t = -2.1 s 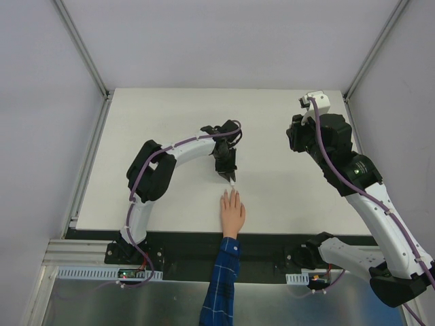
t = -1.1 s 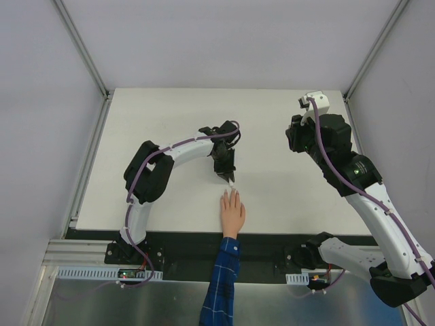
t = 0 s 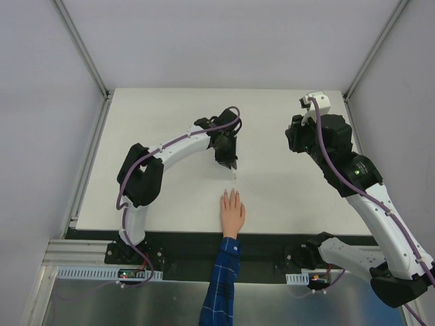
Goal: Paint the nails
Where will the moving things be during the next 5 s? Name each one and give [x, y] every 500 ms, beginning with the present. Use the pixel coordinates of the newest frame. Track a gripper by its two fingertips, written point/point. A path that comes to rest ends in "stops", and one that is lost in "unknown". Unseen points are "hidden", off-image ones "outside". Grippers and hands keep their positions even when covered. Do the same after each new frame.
white nail polish brush cap: [233, 169] [232, 154] [228, 172] [239, 155] [244, 157] [248, 160] [250, 163] [251, 165] [252, 165] [254, 167] [256, 168]
beige nail polish bottle: [293, 129] [290, 143] [267, 181] [259, 178] [257, 178] [257, 176] stops
robot's left gripper: [234, 169]/[236, 168] [234, 153]/[236, 153] [231, 169]/[232, 171] [242, 150]/[243, 152] [247, 153]/[248, 154] [251, 156]/[252, 158] [253, 159]/[254, 160] [254, 159]/[255, 161] [255, 161]/[256, 162] [257, 164]/[259, 166] [259, 167]/[260, 169]
robot's right gripper: [288, 131]/[294, 130] [284, 147]/[290, 145] [259, 188]/[261, 184] [252, 185]/[253, 180] [251, 184]/[252, 179] [251, 182]/[253, 177] stops

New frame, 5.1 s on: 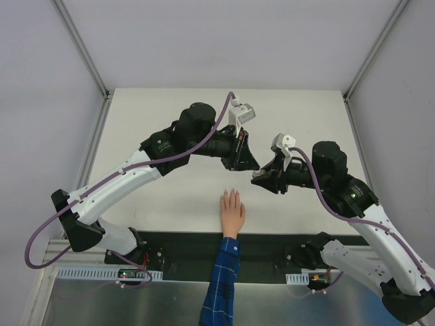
white nail polish brush cap: [256, 168] [256, 163] [250, 173] [251, 169] [254, 152] [257, 140] [258, 139] [259, 140] [256, 170] [253, 170] [249, 148]
beige nail polish bottle: [259, 175] [257, 168] [251, 181] [253, 177] [256, 159] [259, 147] [258, 146] [258, 147] [255, 179] [252, 179] [251, 154]
robot's left gripper: [259, 166]/[260, 168] [258, 161]/[259, 163] [254, 176]/[253, 179] [255, 169]/[252, 186] [233, 153]/[239, 177] [239, 131]/[256, 139] [250, 130]/[263, 135] [261, 136]/[263, 138] [264, 177]/[263, 180] [266, 168]/[261, 183] [229, 120]/[243, 135]
robot's right gripper: [252, 179]/[254, 174] [250, 173]/[253, 168] [245, 188]/[244, 183] [245, 185]/[244, 179] [246, 165]/[247, 159] [252, 148]/[256, 143] [250, 149]/[253, 144] [249, 149]/[253, 144] [247, 187]/[247, 181] [245, 185]/[245, 178] [245, 156]/[248, 150]

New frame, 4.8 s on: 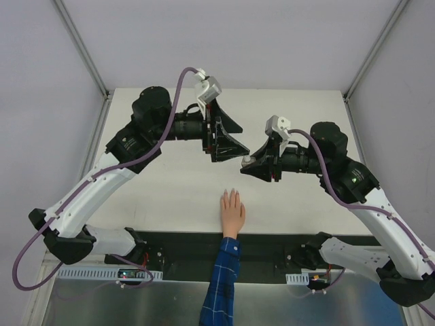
white nail polish brush cap: [247, 157] [252, 134] [256, 134] [258, 134] [254, 155] [249, 156] [250, 140] [249, 135] [252, 136] [249, 151] [246, 158]
beige nail polish bottle: [249, 162] [254, 141] [257, 141] [258, 140] [253, 164] [250, 164] [252, 147] [250, 142] [251, 143] [248, 160] [247, 167]
robot's left gripper: [244, 132]/[250, 151] [239, 119]/[252, 125] [251, 125]/[263, 131] [260, 131]/[262, 132] [259, 158]/[258, 161] [255, 143]/[248, 163] [237, 124]/[245, 130] [246, 128]/[256, 134] [255, 131]/[256, 132] [254, 161]/[253, 163] [255, 156]/[246, 176]
robot's right gripper: [241, 168]/[243, 162] [248, 144]/[252, 140] [251, 143]/[255, 138] [251, 143]/[255, 138] [245, 172]/[246, 167] [242, 171]/[243, 165] [244, 152]/[247, 147] [242, 146]/[245, 142] [243, 145]/[246, 141] [238, 178]/[238, 172] [238, 177]/[238, 171]

